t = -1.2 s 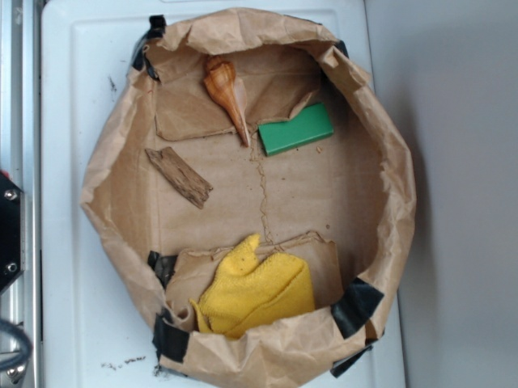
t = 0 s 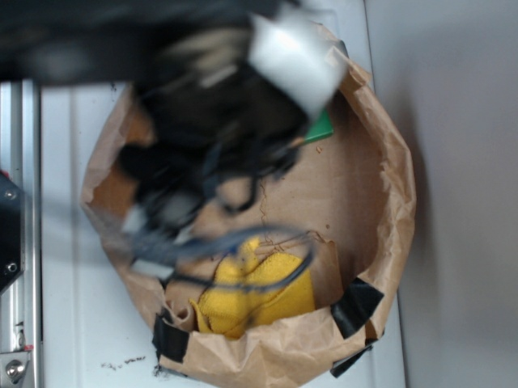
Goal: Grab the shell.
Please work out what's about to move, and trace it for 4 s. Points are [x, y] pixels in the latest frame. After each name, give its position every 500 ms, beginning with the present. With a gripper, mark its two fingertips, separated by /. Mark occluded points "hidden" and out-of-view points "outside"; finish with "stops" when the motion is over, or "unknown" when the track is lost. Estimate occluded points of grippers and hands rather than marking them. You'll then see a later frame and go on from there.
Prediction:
green rectangular block: [295, 129] hidden hidden hidden hidden [296, 129] [303, 141] [309, 154] [310, 152]
black robot gripper: [198, 125]/[247, 150] [289, 81]/[342, 101] [291, 89]/[342, 109] [275, 103]/[322, 125] [268, 97]/[312, 121] [261, 85]/[303, 108] [253, 107]/[295, 130] [254, 117]/[292, 140] [255, 112]/[283, 130]

